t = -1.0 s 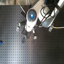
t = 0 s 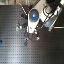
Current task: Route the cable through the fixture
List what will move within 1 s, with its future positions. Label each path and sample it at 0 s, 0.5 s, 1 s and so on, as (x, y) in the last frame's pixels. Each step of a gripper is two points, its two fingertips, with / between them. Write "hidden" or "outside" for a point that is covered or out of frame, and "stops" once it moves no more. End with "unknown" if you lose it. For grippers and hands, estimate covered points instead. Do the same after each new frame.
robot's right gripper: (33, 24)/(34, 24) (31, 24)/(31, 24) (32, 25)/(32, 25)

